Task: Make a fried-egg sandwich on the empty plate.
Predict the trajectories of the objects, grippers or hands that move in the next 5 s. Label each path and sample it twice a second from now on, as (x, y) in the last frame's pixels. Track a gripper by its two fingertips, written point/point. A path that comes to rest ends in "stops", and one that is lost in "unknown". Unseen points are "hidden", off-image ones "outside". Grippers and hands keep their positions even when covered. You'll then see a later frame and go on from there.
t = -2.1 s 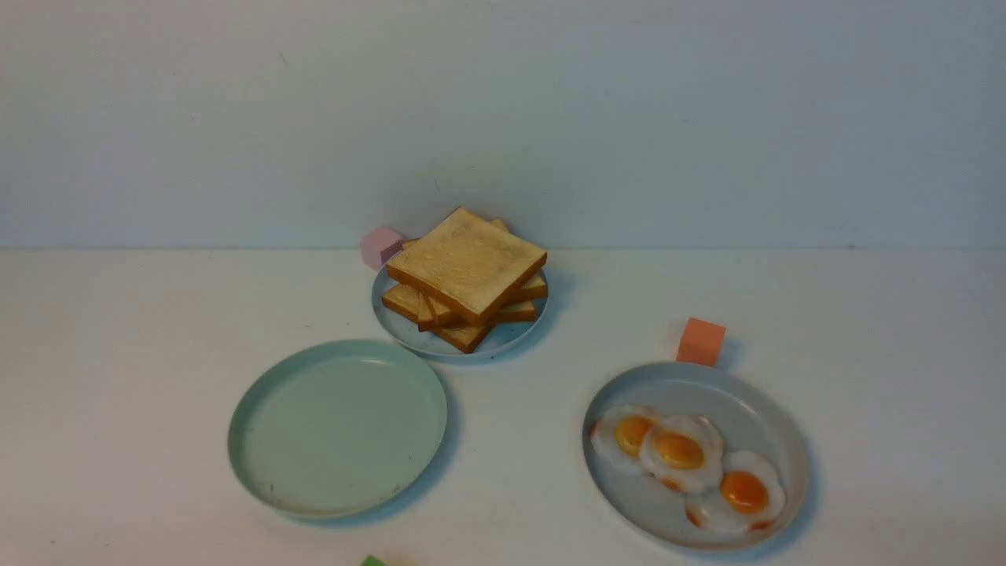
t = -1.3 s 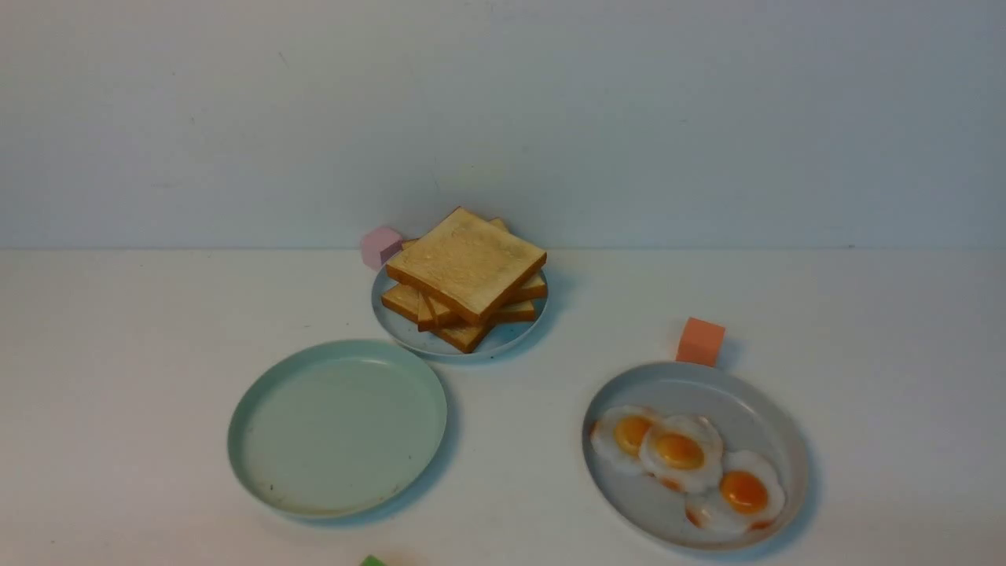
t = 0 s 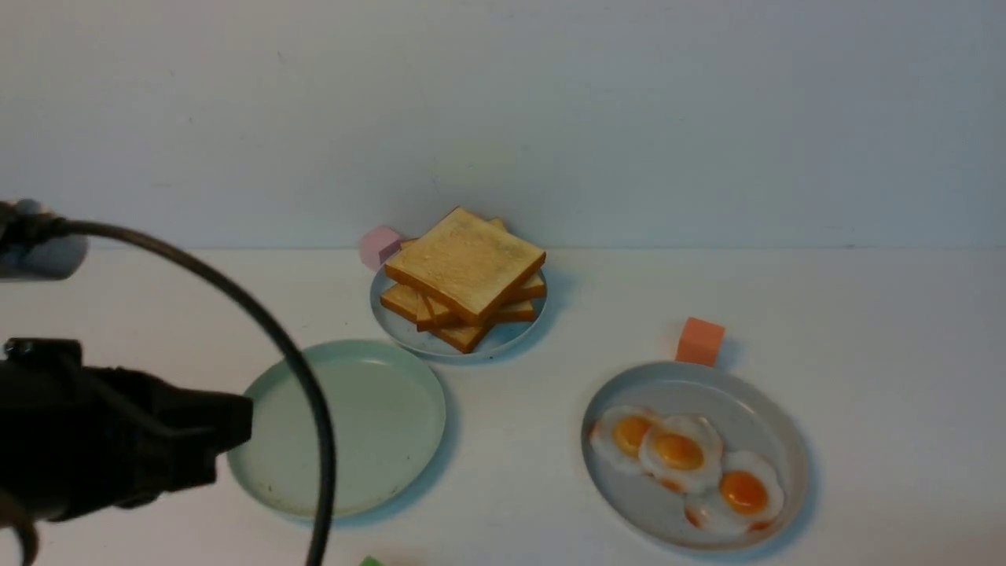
toast slice: (467, 263) (467, 263) (467, 263) (468, 265) (468, 267) (467, 259) (456, 241) (413, 269) (333, 367) (329, 409) (333, 421)
robot's left gripper: (242, 418)/(242, 418) (342, 391)/(342, 391) (481, 283)/(481, 283) (488, 262)/(520, 280) (496, 271)/(519, 284) (510, 275)/(510, 275) (504, 226)/(504, 226) (469, 198)/(469, 198) (368, 354)/(368, 354) (376, 406)/(376, 406) (369, 421)/(375, 430)
robot's right gripper: outside outside outside (983, 448)/outside (975, 435)/(1000, 403) (966, 440)/(991, 408) (966, 440)/(990, 409) (982, 421)/(988, 414) (978, 380)/(979, 379) (970, 384)/(970, 383) (974, 409)/(975, 408)

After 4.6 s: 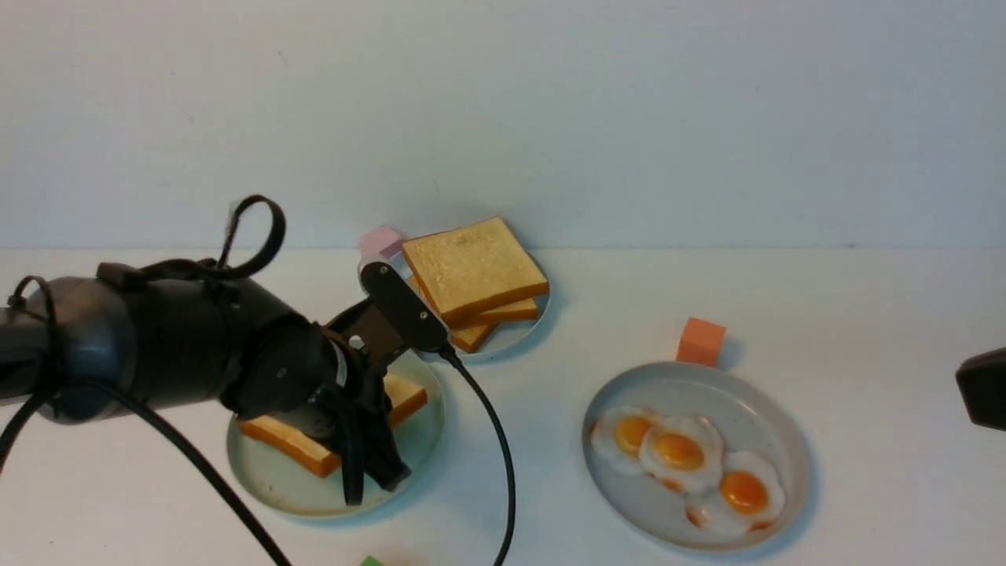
fried egg: (681, 453) (681, 453) (681, 453) (681, 453) (681, 453) (681, 453) (681, 453) (703, 428) (626, 372) hidden hidden
robot's left gripper: (374, 418)/(374, 418) (365, 415)/(379, 435) (368, 335)/(413, 355) (151, 476)/(151, 476) (89, 547)/(89, 547) (95, 541)/(95, 541) (96, 540)/(96, 540) (94, 536)/(94, 536) (79, 518)/(79, 518) outside outside
robot's right gripper: (969, 388)/(970, 387) (973, 410)/(975, 408) (911, 419)/(913, 416) (717, 447)/(725, 439) (664, 497)/(707, 427) (661, 497)/(686, 434) (665, 491)/(683, 440) (697, 433)/(700, 424) (697, 395)/(701, 385) (381, 374)/(386, 363) (338, 377)/(342, 367)

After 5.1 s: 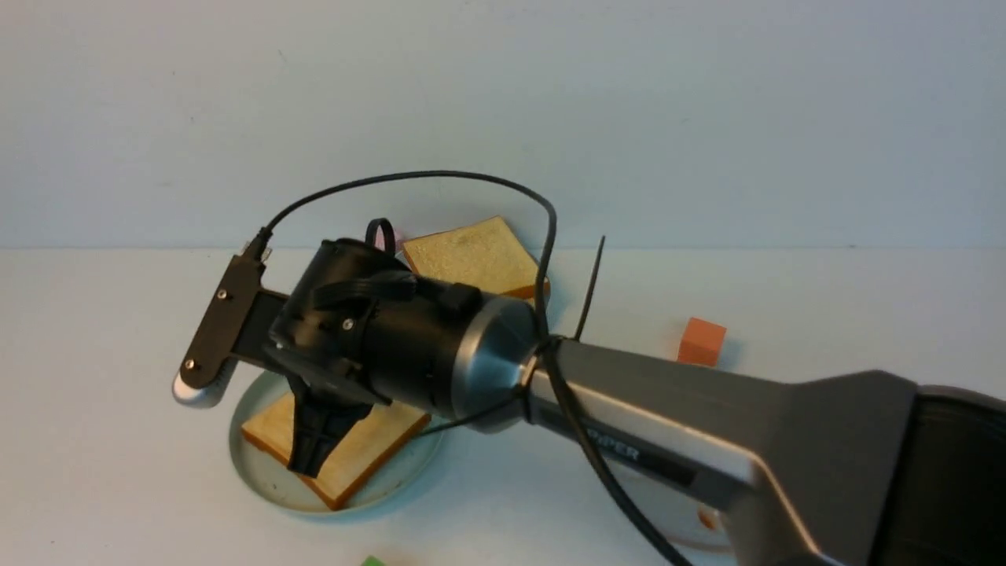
toast slice: (475, 270) (475, 270) (475, 270) (475, 270) (475, 270) (475, 270) (475, 270) (474, 270) (461, 246) (346, 239) (328, 318)
robot's left gripper: outside outside outside (91, 557)/(91, 557) (421, 370)/(421, 370) (511, 288)/(512, 288) (493, 264)/(518, 292) (488, 284)/(504, 302) (490, 265)/(491, 267) (397, 228)/(399, 229) (369, 398)/(371, 400)
robot's right gripper: (339, 386)/(343, 376) (338, 397)/(344, 381) (304, 473)/(351, 397) (422, 303)/(429, 294) (807, 467)/(807, 466) outside outside outside outside outside outside

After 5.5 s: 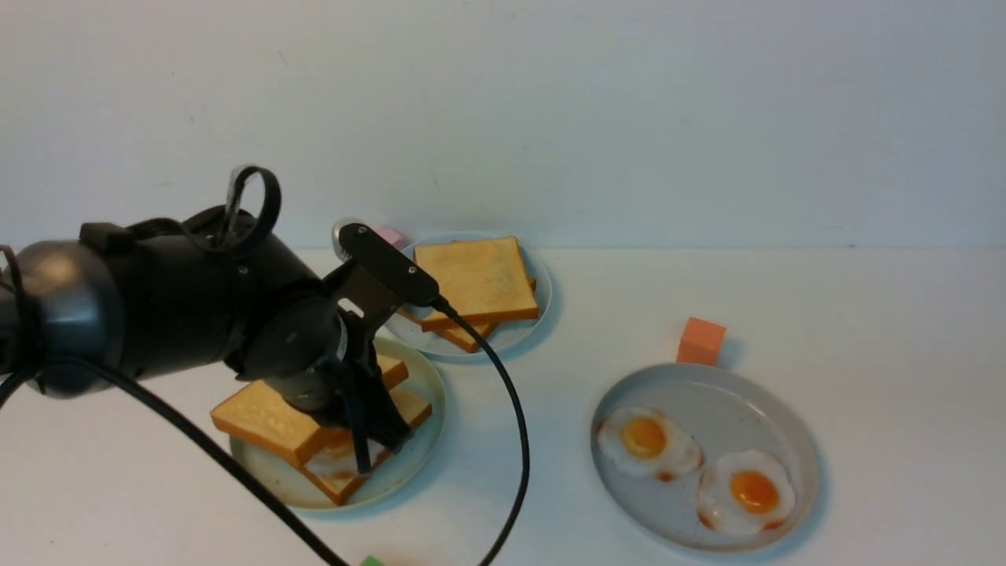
toast slice: (310, 398) (320, 415) (327, 414) (331, 420) stops
robot's left gripper: (351, 396)/(353, 397) (364, 419)/(366, 420) (368, 414)/(373, 419) (364, 401)/(386, 424) (374, 321)/(394, 333) (138, 467)/(138, 467) outside outside stops

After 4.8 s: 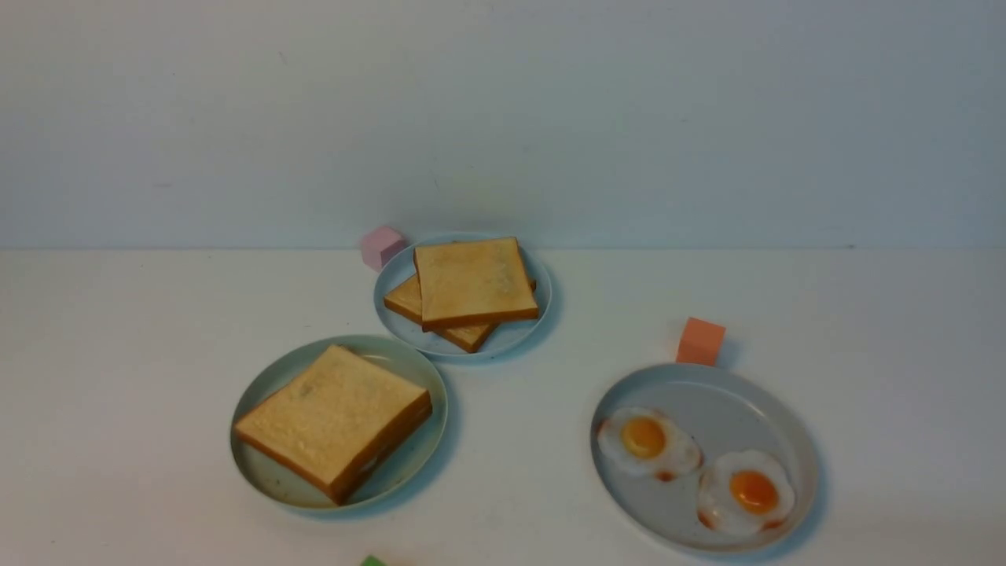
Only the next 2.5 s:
robot's left gripper: outside (68, 527)/(68, 527) outside stops

